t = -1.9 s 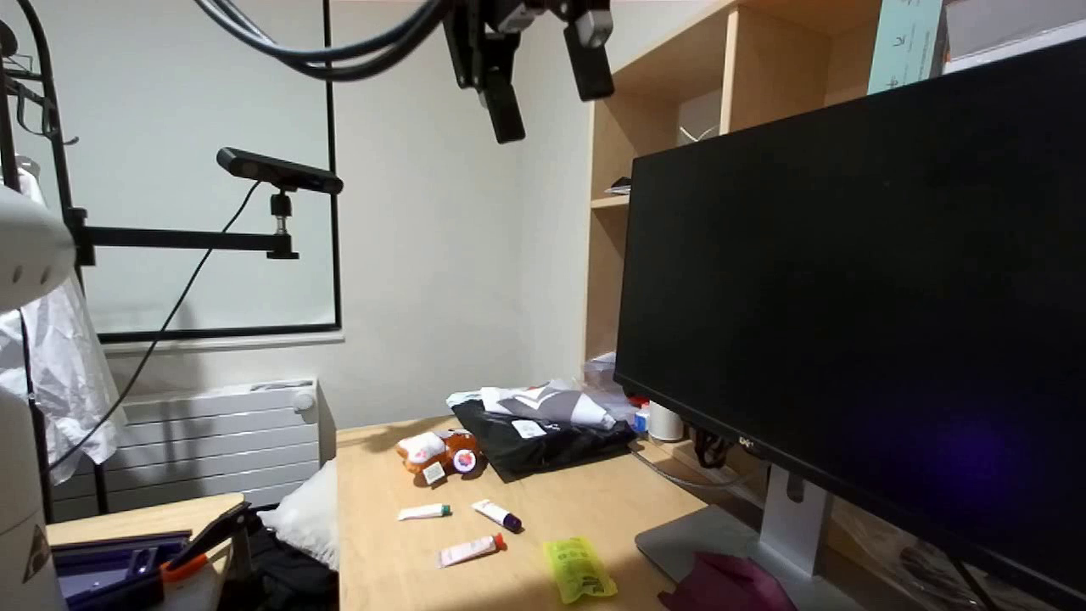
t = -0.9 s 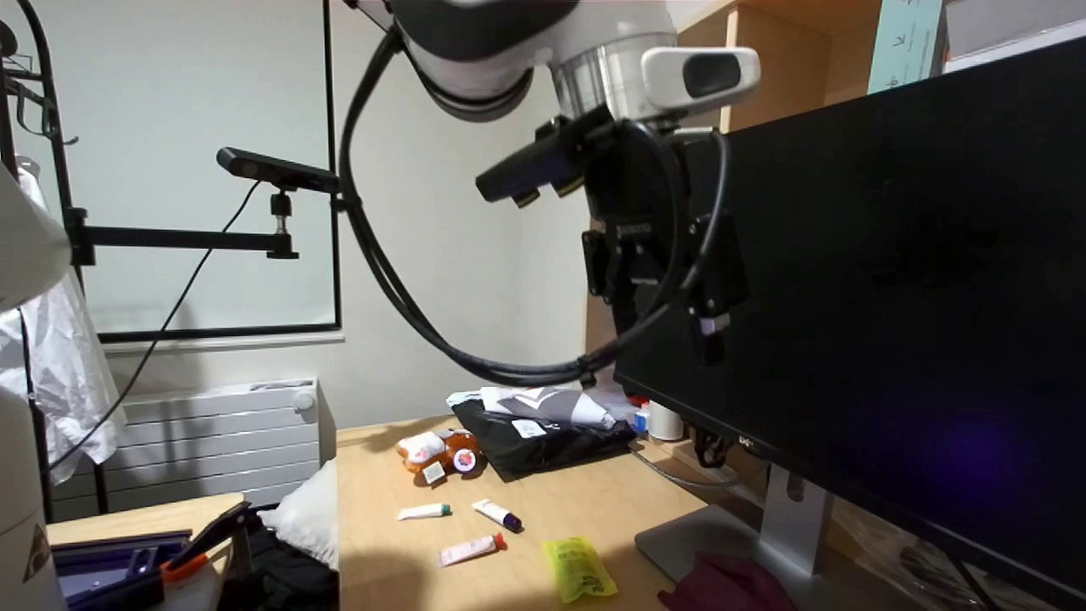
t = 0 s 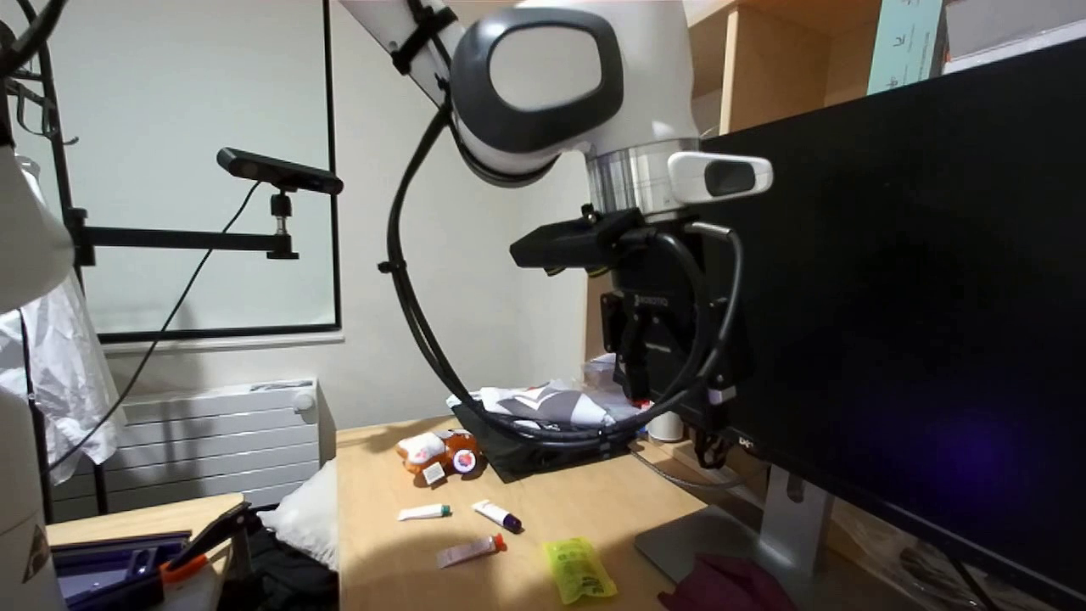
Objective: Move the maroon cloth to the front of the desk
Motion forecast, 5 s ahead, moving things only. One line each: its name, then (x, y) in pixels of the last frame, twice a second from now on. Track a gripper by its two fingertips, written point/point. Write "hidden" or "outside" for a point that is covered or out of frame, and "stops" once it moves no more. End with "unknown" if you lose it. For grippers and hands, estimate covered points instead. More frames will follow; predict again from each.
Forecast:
gripper: (715, 428)/(645, 399) (706, 511)/(649, 473) (739, 578)/(678, 529) (720, 595)/(662, 547) (722, 602)/(667, 553) (737, 598)/(691, 548) outside (747, 569)/(699, 517) outside/(676, 567) outside/(672, 577) outside

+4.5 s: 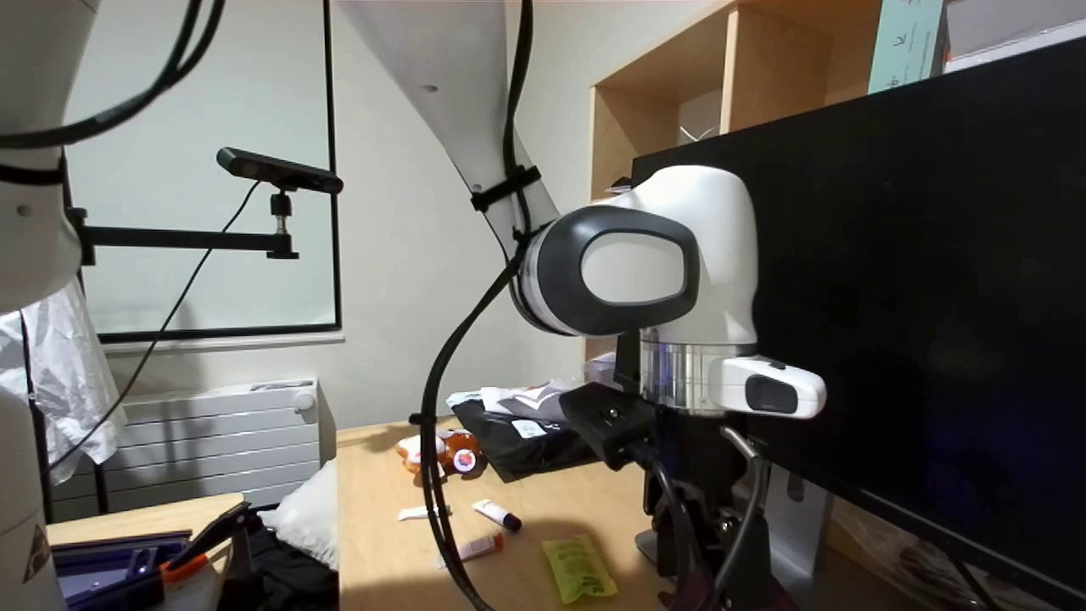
gripper: outside/(671, 580) outside outside outside outside outside outside outside outside/(680, 585) outside/(704, 602) outside

